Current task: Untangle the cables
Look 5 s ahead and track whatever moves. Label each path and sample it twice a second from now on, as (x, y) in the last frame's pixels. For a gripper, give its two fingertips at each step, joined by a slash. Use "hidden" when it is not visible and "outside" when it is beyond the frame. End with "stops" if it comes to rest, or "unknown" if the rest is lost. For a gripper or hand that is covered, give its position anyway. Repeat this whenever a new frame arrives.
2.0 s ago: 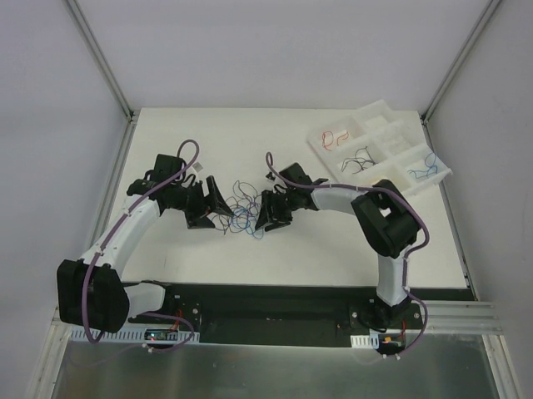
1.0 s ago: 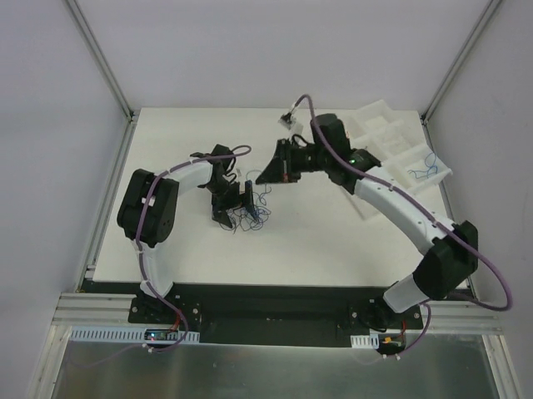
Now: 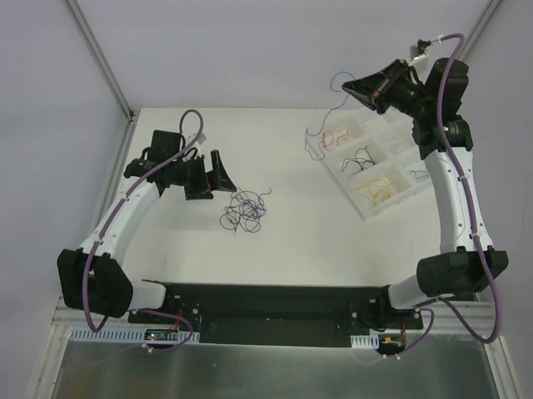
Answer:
blue cable: (326, 120) (396, 145) (432, 155) (426, 164) stops
robot's left gripper: (213, 196)/(236, 189) (221, 187)/(242, 180) (227, 178)/(247, 171) (226, 178)/(246, 171) (225, 191)/(245, 182) (219, 202)/(240, 192) (217, 221)/(235, 211) (215, 232)/(233, 221) (215, 231)/(233, 220) (215, 226)/(236, 214) (223, 220)/(244, 210)
robot's right gripper: (344, 84)/(344, 84) (435, 96)/(435, 96) (454, 129)/(454, 129) (437, 154)/(437, 154) (413, 159)/(417, 163) (388, 162)/(402, 174) (267, 210)/(278, 212) (251, 219)/(259, 219) (247, 224)/(253, 223) (249, 226)/(249, 226) (247, 201)/(247, 201)

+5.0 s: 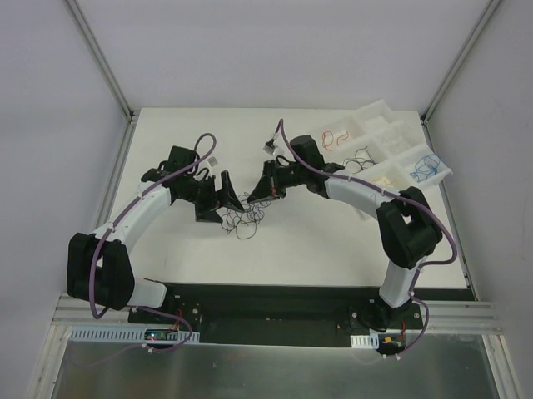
dark purple cable: (248, 212) (248, 207) (257, 167) (292, 128) (319, 105) (355, 100) (379, 112) (385, 94) (377, 119) (369, 154) (368, 161)
dark brown cable: (243, 214) (243, 214) (247, 218) (244, 224) stops
dark purple cable: (247, 219) (246, 219) (244, 229) (245, 232) stops
robot's left gripper: (223, 220)/(244, 210) (233, 216)/(252, 204) (235, 229)/(254, 215) (230, 226)/(249, 212) (226, 206)/(246, 195) (225, 203)/(245, 192) (224, 204)/(245, 193) (225, 201)/(246, 191) (225, 202)/(245, 192) (225, 203)/(245, 193) (224, 206)/(245, 196)
robot's right gripper: (248, 201)/(248, 201) (242, 188)/(242, 188) (241, 112)/(241, 112) (296, 49)/(296, 49) (326, 45)/(326, 45) (371, 42)/(371, 42) (401, 43)/(401, 43) (411, 24)/(411, 24) (395, 71)/(395, 71) (367, 137)/(367, 137) (357, 162)/(357, 162)

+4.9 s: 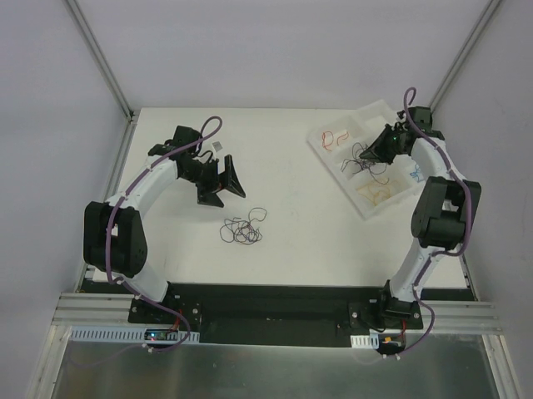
dark brown cable: (243, 226) (243, 226) (243, 226) (243, 226) (243, 227) (242, 228) (241, 227) (252, 207) (239, 139) (303, 120) (353, 101)
dark purple cable: (246, 233) (246, 233) (246, 233) (246, 233) (245, 234) (243, 236) (242, 234) (250, 224) (250, 220) stops
robot's left gripper: (224, 205)/(245, 195) (221, 214)/(242, 203) (215, 221)/(236, 212) (220, 234)/(235, 228) (230, 241)/(251, 234) (230, 238)/(251, 231) (229, 220)/(250, 211) (234, 227)/(255, 216) (227, 229)/(246, 216) (221, 218)/(240, 207) (233, 204)/(253, 195)
robot's right gripper: (361, 156)/(361, 156) (352, 163)/(353, 163) (357, 153)/(372, 161) (280, 210)/(291, 212) (260, 207)/(271, 207) (255, 212)/(259, 212) (252, 210)/(252, 210) (246, 187)/(246, 187) (258, 105)/(258, 105) (319, 85)/(319, 85) (375, 72)/(375, 72)

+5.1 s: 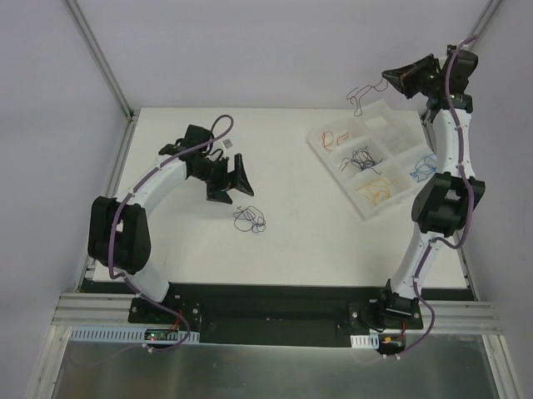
dark brown cable: (366, 96) (374, 115) (376, 120) (373, 115) stops
dark purple cable: (250, 219) (250, 219) (250, 219) (250, 219) (250, 219) (250, 219) (250, 219) (251, 217) (250, 211) (265, 197) (242, 175)
robot's left gripper: (233, 201)/(253, 194) (226, 198)/(247, 195) (220, 200)/(241, 196) (220, 202)/(242, 198) (215, 221)/(237, 214) (214, 230)/(236, 219) (213, 237)/(233, 225) (213, 240)/(233, 227) (220, 218)/(241, 207) (237, 206)/(256, 198) (232, 198)/(252, 194)
robot's right gripper: (384, 74)/(384, 74) (391, 100)/(391, 100) (382, 104)/(383, 106) (373, 113)/(380, 121) (296, 173)/(308, 177) (259, 226)/(270, 225) (255, 226)/(263, 227) (254, 223)/(254, 223) (256, 196)/(256, 196) (250, 177)/(250, 177) (247, 148)/(247, 148)

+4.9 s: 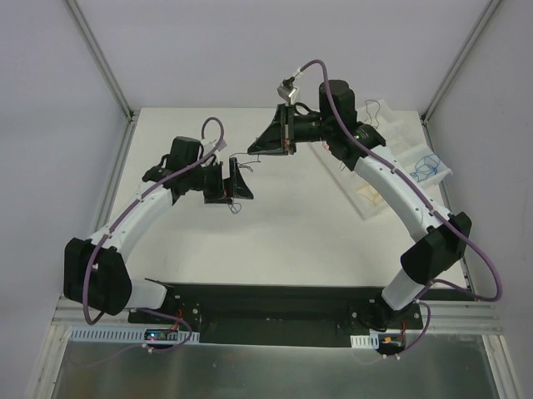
dark purple cable: (241, 179) (249, 153) (263, 136) (288, 134) (312, 116) (341, 96) (368, 108) (370, 112) (359, 137) (361, 154) (363, 154)
robot's left gripper: (233, 200)/(253, 196) (246, 183)/(255, 180) (231, 206)/(236, 203) (227, 211)/(234, 207) (223, 203)/(239, 193) (223, 195)/(240, 185) (226, 194)/(244, 184) (227, 193)/(245, 183) (226, 195)/(244, 185) (225, 198)/(243, 188) (224, 199)/(242, 190)
robot's right gripper: (248, 151)/(248, 151) (244, 128)/(244, 128) (295, 53)/(295, 53) (310, 47)/(310, 47) (344, 46)/(344, 46) (376, 27)/(376, 27) (409, 21)/(409, 21) (416, 31)/(416, 31) (366, 117)/(366, 117) (394, 141)/(394, 141) (391, 135)/(391, 135)

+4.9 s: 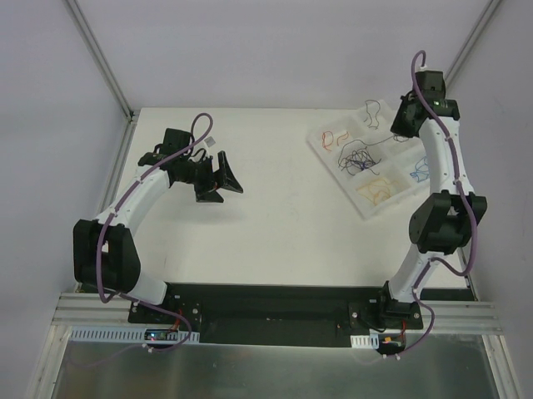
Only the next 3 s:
dark purple cable: (364, 153) (356, 162) stops
robot's left gripper: (224, 199)/(242, 190) (222, 201)/(241, 191) (222, 201)/(241, 192) (223, 203)/(242, 193) (222, 206)/(241, 197) (222, 206)/(241, 197) (237, 204)/(257, 199)
robot's right gripper: (397, 133)/(397, 133) (366, 157)/(366, 157) (356, 158)/(366, 161) (338, 153)/(354, 157) (362, 161)/(362, 161) (355, 161)/(364, 162) (343, 150)/(366, 151)

